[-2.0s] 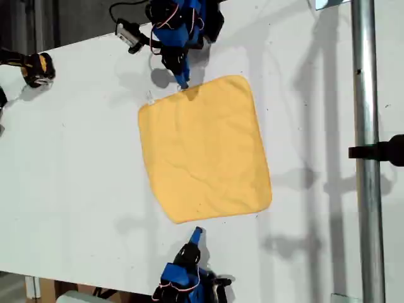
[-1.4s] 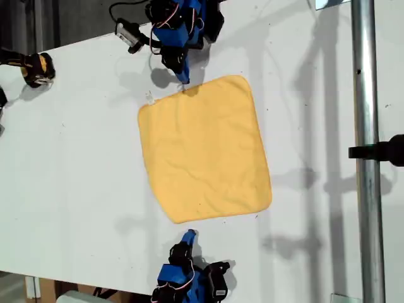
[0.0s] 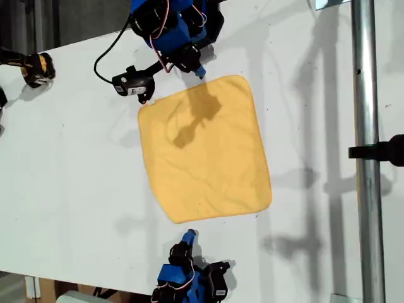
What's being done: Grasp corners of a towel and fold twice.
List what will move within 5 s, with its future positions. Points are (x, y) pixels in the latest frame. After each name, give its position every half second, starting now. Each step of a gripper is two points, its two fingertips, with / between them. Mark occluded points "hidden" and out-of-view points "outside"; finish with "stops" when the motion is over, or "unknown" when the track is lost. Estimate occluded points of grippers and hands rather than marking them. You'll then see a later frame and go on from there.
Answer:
robot's left gripper: (192, 229)/(192, 229) (192, 229)/(192, 229) (192, 229)/(192, 229) (192, 229)/(192, 229) (192, 229)/(192, 229) (192, 229)/(192, 229) (192, 229)/(192, 229) (193, 229)/(193, 230) (194, 229)/(194, 229) (192, 231)/(192, 232) (208, 217)/(208, 217)
robot's right gripper: (197, 73)/(197, 73) (208, 73)/(219, 79) (213, 75)/(231, 85) (220, 76)/(237, 86) (224, 78)/(240, 89) (223, 81)/(234, 90) (225, 81)/(231, 87) (228, 84)/(234, 88) (226, 87)/(226, 87) stops

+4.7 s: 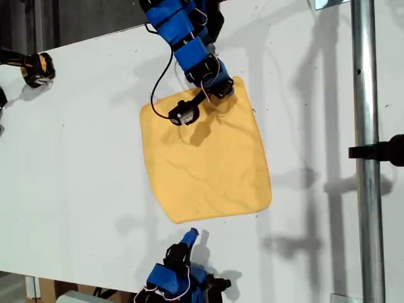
yellow towel: (205, 151) (205, 151) (205, 151) (205, 151) (205, 151) (204, 151) (201, 150) (207, 151) (209, 154) (200, 158) (184, 164)
robot's left gripper: (196, 228)/(196, 228) (220, 210)/(220, 210) (243, 204)/(243, 204) (243, 207)/(228, 214) (254, 205)/(239, 212) (257, 204)/(244, 212) (258, 202)/(257, 202) (256, 203)/(255, 203) (260, 214)/(259, 214) (218, 214)/(218, 214) (172, 221)/(172, 222)
robot's right gripper: (225, 88)/(225, 88) (225, 88)/(225, 88) (225, 88)/(225, 88) (225, 88)/(225, 88) (225, 88)/(225, 88) (224, 87)/(224, 87) (224, 86)/(224, 87) (230, 93)/(230, 93) (244, 91)/(244, 91) (202, 104)/(202, 104) (148, 109)/(148, 109)

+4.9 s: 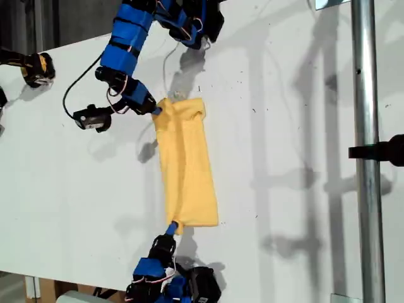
yellow towel: (186, 163) (176, 164) (165, 165) (173, 163) (177, 163) (177, 163) (178, 162) stops
robot's left gripper: (177, 220)/(177, 220) (154, 226)/(154, 226) (150, 226)/(150, 227) (173, 223)/(173, 223) (184, 218)/(184, 218) (196, 217)/(196, 217) (198, 216)/(198, 218) (192, 219)/(191, 229) (190, 229)/(191, 236) (195, 226)/(195, 228) (197, 225)/(197, 227)
robot's right gripper: (155, 108)/(155, 109) (121, 110)/(121, 110) (114, 107)/(114, 107) (145, 103)/(145, 103) (162, 102)/(162, 102) (167, 101)/(167, 101) (175, 99)/(175, 100) (164, 86)/(168, 99) (156, 67)/(156, 82) (163, 70)/(161, 86) (162, 85)/(159, 103)

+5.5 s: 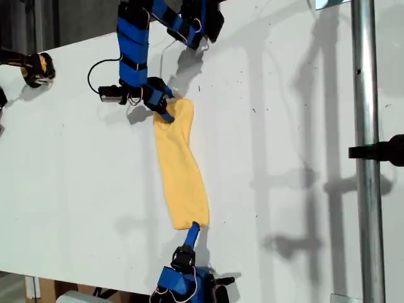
yellow towel: (181, 164) (181, 167) (182, 169) (183, 167) (182, 155) (180, 144) (181, 142) (182, 150) stops
robot's right gripper: (170, 99)/(170, 117) (175, 124)/(175, 138) (179, 123)/(180, 130) (178, 118)/(178, 119) (155, 76)/(154, 77) (158, 81)/(158, 82) (158, 141)/(158, 141) (175, 161)/(175, 162) (166, 175)/(168, 190) (132, 108)/(132, 110) (178, 80)/(178, 80)

